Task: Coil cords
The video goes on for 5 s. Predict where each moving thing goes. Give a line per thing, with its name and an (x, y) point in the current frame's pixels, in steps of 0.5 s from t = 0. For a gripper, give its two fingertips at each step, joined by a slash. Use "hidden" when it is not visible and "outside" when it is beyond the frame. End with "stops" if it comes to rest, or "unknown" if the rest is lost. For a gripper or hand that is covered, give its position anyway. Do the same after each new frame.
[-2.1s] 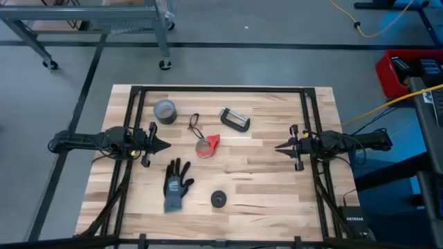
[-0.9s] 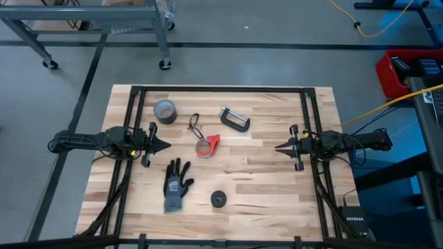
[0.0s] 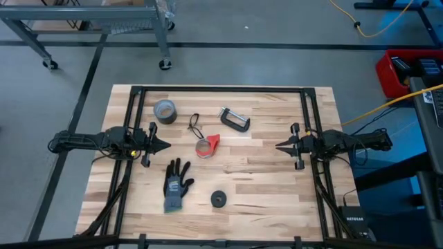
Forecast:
robot's left gripper: (171, 146)/(171, 146) (162, 134)/(162, 134) (171, 137)/(170, 138) (176, 138)/(175, 142) (176, 139)/(175, 142) (176, 139)/(175, 142) (176, 139)/(175, 143) (177, 145)/(177, 149) stops
robot's right gripper: (276, 148)/(276, 146) (283, 133)/(283, 130) (266, 140)/(266, 138) (239, 141)/(240, 139) (226, 150)/(226, 147) (218, 155)/(219, 153) (218, 155)/(218, 153) (215, 156)/(215, 153) (222, 176)/(225, 165) (221, 195)/(224, 187) (221, 199)/(223, 192)

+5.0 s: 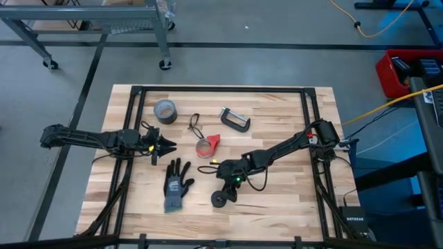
black spool of red wire: (219, 199) (218, 200) (217, 201) (213, 200) (209, 199) (201, 192) (187, 179) (179, 156) (180, 145) (181, 133) (181, 133)
robot's left gripper: (177, 146)/(177, 150) (177, 146)/(177, 150) (177, 146)/(177, 150) (177, 146)/(177, 150) (177, 146)/(177, 150) (177, 145)/(177, 149) (177, 145)/(177, 148) (177, 147)/(176, 151) (177, 143)/(177, 147) (176, 137)/(177, 142) (176, 135)/(176, 140)
robot's right gripper: (221, 199)/(223, 192) (221, 202)/(222, 195) (220, 204)/(222, 197) (219, 202)/(219, 200) (216, 200)/(216, 200) (205, 191)/(205, 191) (193, 177)/(193, 177) (185, 154)/(185, 154) (185, 134)/(185, 134) stops

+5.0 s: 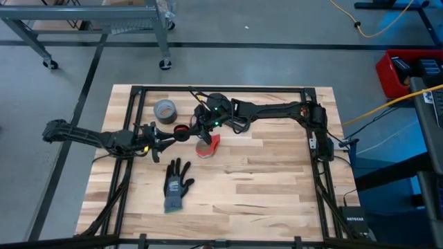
black spool of red wire: (181, 133) (186, 138) (184, 140) (182, 138) (181, 134) (181, 135) (179, 134) (179, 135) (180, 137) (178, 144) (181, 143)
robot's left gripper: (176, 135)/(176, 140) (176, 144)/(176, 148) (175, 137)/(175, 141) (175, 137)/(175, 141) (175, 137)/(175, 141) (175, 137)/(175, 141) (175, 139)/(175, 139) (175, 138)/(175, 138) (175, 141)/(175, 141) (172, 147)/(172, 147) (175, 146)/(175, 146)
robot's right gripper: (187, 136)/(187, 136) (192, 138)/(192, 138) (190, 140)/(190, 140) (187, 138)/(187, 138) (186, 135)/(186, 135) (185, 136)/(185, 136) (185, 136)/(185, 135) (187, 140)/(186, 136) (211, 148)/(210, 144) (220, 167)/(219, 163) (228, 154)/(226, 149)

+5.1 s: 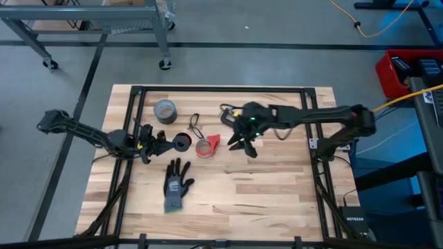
black spool of red wire: (182, 142) (195, 151) (212, 156) (216, 152) (222, 152) stops
robot's left gripper: (177, 146)/(177, 146) (190, 156)/(190, 156) (208, 162)/(208, 162) (210, 155)/(210, 155) (217, 157)/(217, 157) stops

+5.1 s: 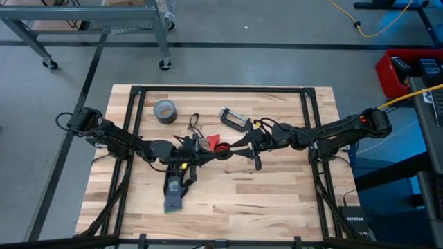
black spool of red wire: (223, 151) (224, 153) (224, 153) (224, 154) (223, 159) (220, 159) (220, 158) (220, 158) (214, 144) (206, 140) (208, 141)
robot's left gripper: (218, 156)/(218, 156) (218, 156)/(218, 156) (218, 157)/(218, 157) (219, 158)/(219, 158) (219, 159)/(219, 159) (219, 154)/(219, 154) (219, 157)/(219, 157) (218, 157)/(218, 157) (213, 146)/(213, 146) (202, 135)/(202, 135) (207, 138)/(207, 138)
robot's right gripper: (231, 151)/(231, 146) (231, 151)/(231, 151) (231, 152)/(231, 150) (232, 155)/(231, 149) (229, 162)/(227, 158) (224, 167)/(224, 167) (224, 166)/(224, 166) (223, 161)/(223, 161) (225, 167)/(224, 164) (217, 147)/(217, 143) (217, 144)/(217, 141)

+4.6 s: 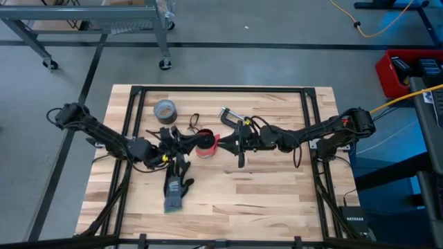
black spool of red wire: (205, 139) (209, 142) (210, 143) (210, 144) (211, 144) (211, 146) (210, 150) (207, 154) (203, 159) (201, 164) (200, 169)
robot's left gripper: (202, 135)/(202, 135) (207, 138)/(207, 138) (207, 139)/(207, 139) (207, 140)/(207, 140) (208, 141)/(208, 141) (208, 143)/(208, 143) (209, 145)/(209, 145) (208, 142)/(208, 142) (204, 148)/(204, 148) (200, 166)/(200, 166) (201, 169)/(201, 169)
robot's right gripper: (217, 145)/(217, 141) (217, 145)/(217, 141) (217, 146)/(217, 142) (217, 148)/(217, 144) (217, 150)/(217, 142) (217, 151)/(217, 141) (212, 152)/(212, 143) (213, 153)/(214, 147) (214, 155)/(215, 149) (215, 160)/(214, 155) (214, 163)/(213, 157)

